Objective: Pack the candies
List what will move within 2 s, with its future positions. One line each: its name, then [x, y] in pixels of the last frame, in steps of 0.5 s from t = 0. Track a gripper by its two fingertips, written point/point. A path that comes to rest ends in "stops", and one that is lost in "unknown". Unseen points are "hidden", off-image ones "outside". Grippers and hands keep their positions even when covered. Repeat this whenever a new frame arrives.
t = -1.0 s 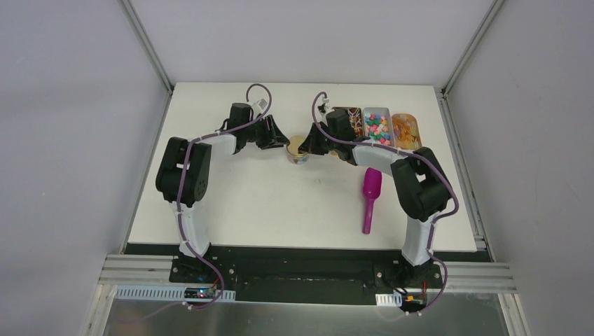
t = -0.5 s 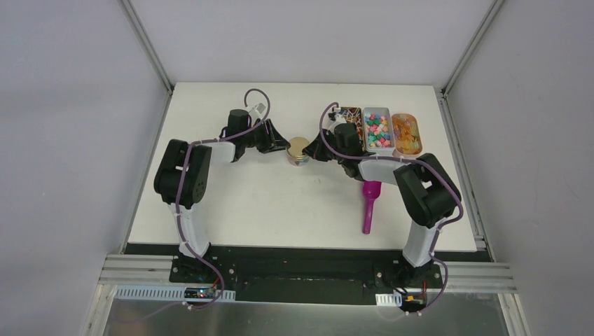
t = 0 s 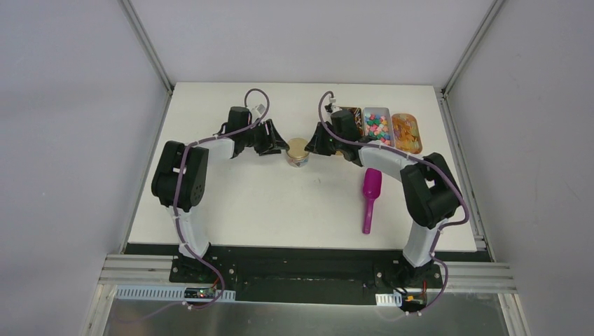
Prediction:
robot's left gripper: [283, 149]/[290, 146] [272, 133]/[285, 129] [248, 111]/[269, 115] [233, 145]/[255, 153] [231, 154]/[253, 160]
robot's right gripper: [306, 148]/[309, 148] [314, 132]/[336, 131] [350, 137]/[377, 134] [367, 163]/[393, 162] [371, 169]/[396, 168]

